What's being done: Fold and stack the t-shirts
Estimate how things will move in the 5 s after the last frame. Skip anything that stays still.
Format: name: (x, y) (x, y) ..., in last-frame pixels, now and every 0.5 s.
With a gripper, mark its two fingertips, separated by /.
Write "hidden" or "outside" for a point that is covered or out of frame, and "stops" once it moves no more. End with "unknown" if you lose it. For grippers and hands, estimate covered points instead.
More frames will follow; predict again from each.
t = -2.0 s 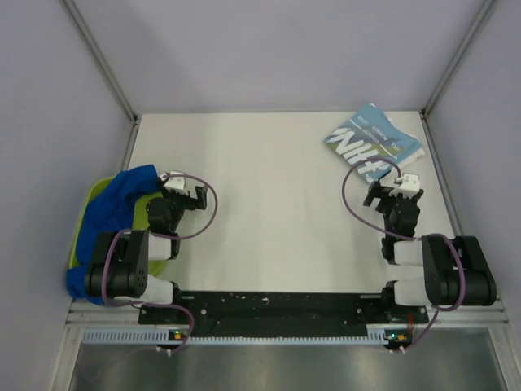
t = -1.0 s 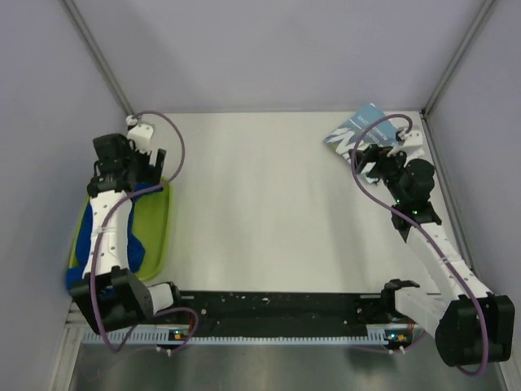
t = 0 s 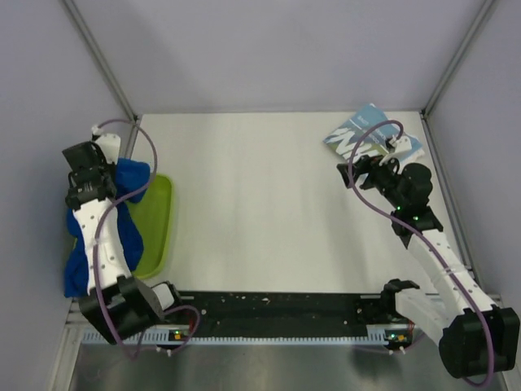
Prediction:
royal blue t-shirt: (105, 226) (258, 194) (273, 224) (264, 227) (265, 228) (280, 219) (280, 187) (275, 193) (279, 189) (295, 231) (302, 228)
robot's left gripper: (101, 182)/(101, 182) (249, 151)/(249, 151) (232, 173)/(240, 181) (212, 176)/(229, 194) (228, 206)/(239, 228) (240, 217)/(243, 226) (220, 156)/(220, 156) (204, 169)/(204, 169) (198, 175)/(214, 195) (206, 214)/(218, 238) (264, 225)/(262, 253)
robot's right gripper: (339, 164)/(360, 159) (336, 161)/(357, 155) (336, 167)/(355, 165) (293, 240)/(310, 233) (296, 245)/(297, 245) (317, 210)/(318, 210) (344, 151)/(344, 151) (345, 149)/(346, 149) (338, 166)/(339, 166) (337, 203)/(337, 203) (344, 195)/(370, 200)

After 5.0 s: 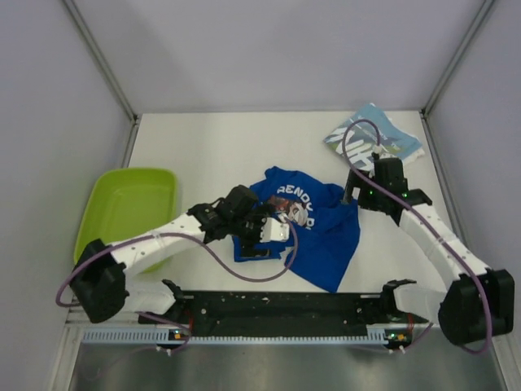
royal blue t-shirt: (303, 227) (300, 227) (296, 213) (286, 212) (291, 221) (291, 221) (293, 217) (301, 192) (335, 187) (289, 221) (295, 213)
robot's left gripper: (267, 226)/(264, 254) (274, 242)/(274, 243) (232, 187)/(232, 187) (188, 195)/(203, 209) (228, 193)/(237, 216) (231, 218)/(236, 235) (230, 226)/(230, 226) (210, 187)/(210, 187) (151, 160)/(151, 160) (141, 168)/(141, 168) (203, 159)/(203, 159)
robot's right gripper: (343, 198)/(369, 203) (333, 248)/(354, 252) (345, 230)/(345, 230) (362, 191)/(362, 191) (364, 185)/(364, 185) (362, 185)/(362, 185) (364, 184)/(364, 184) (381, 161)/(381, 161) (466, 133)/(467, 133) (435, 125)/(435, 125) (354, 129)/(354, 129)

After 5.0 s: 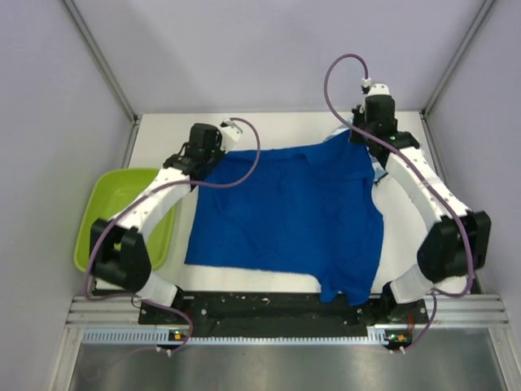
royal blue t-shirt: (296, 213) (293, 201) (293, 202) (293, 202) (293, 202) (293, 202) (292, 191) (290, 178) stops
robot's left gripper: (206, 157)/(206, 157) (206, 141)/(206, 141) (196, 127)/(213, 140) (196, 188)/(205, 209) (190, 225)/(194, 245) (192, 225)/(196, 238) (192, 229)/(192, 229) (197, 185)/(197, 185) (198, 190)/(198, 190) (195, 183)/(197, 186) (193, 165)/(202, 176)
robot's right gripper: (353, 131)/(354, 131) (346, 130)/(347, 130) (335, 123)/(360, 124) (332, 205)/(358, 208) (335, 259)/(360, 269) (342, 282)/(351, 285) (349, 235)/(349, 235) (350, 188)/(351, 188) (351, 183)/(351, 183) (351, 180)/(353, 181) (354, 168)/(373, 175)

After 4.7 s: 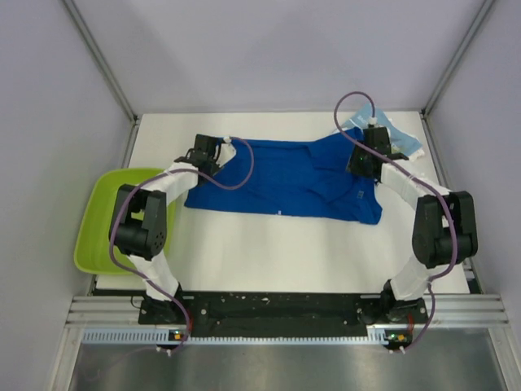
royal blue t-shirt: (289, 178) (289, 178) (290, 178) (292, 195) (295, 211) stops
robot's left gripper: (191, 168)/(198, 177) (198, 184)/(205, 200) (202, 198)/(203, 201) (200, 228)/(200, 228) (204, 249)/(207, 260) (201, 217)/(208, 225) (204, 223)/(209, 230) (206, 226)/(206, 226) stops
robot's right gripper: (349, 169)/(360, 172) (360, 192)/(379, 200) (372, 219)/(373, 220) (384, 223)/(385, 224) (398, 238)/(406, 255) (364, 206)/(379, 215) (345, 231)/(358, 238) (350, 232)/(350, 232) (340, 209)/(340, 209) (339, 227)/(353, 230) (337, 222)/(345, 205)

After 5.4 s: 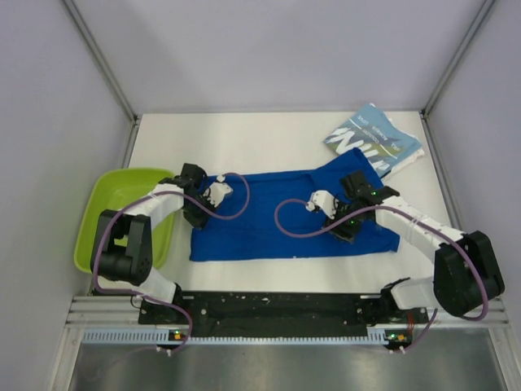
robot's left gripper: (204, 228)/(204, 228) (204, 228)/(204, 228) (204, 228)/(204, 228) (203, 228)/(203, 228) (198, 227)/(204, 232) (195, 164)/(204, 176) (197, 165)/(201, 178) (198, 176)/(198, 176) stops
robot's right gripper: (338, 239)/(342, 225) (344, 227)/(344, 226) (327, 202)/(327, 202) (315, 198)/(315, 186) (356, 178)/(364, 178) (361, 178)/(370, 180) (357, 188)/(363, 189) (363, 186)/(372, 188) (361, 185)/(368, 187) (362, 190)/(366, 191) (363, 185)/(367, 186)

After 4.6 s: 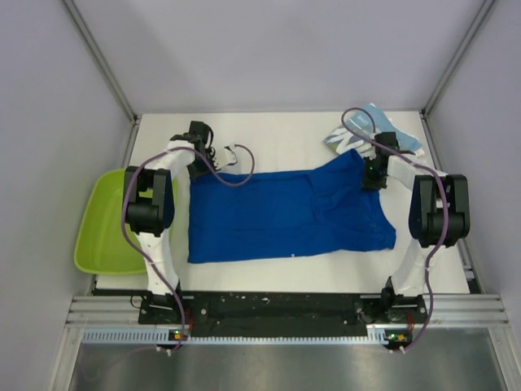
robot's right gripper: (363, 190)/(365, 190) (362, 185)/(366, 186) (365, 187)/(368, 187) (368, 187)/(368, 187) (375, 161)/(376, 161) (361, 181)/(368, 182) (361, 187)/(365, 188) (359, 188)/(362, 188) (364, 188)/(364, 189) (366, 168)/(366, 168) (361, 146)/(361, 146)

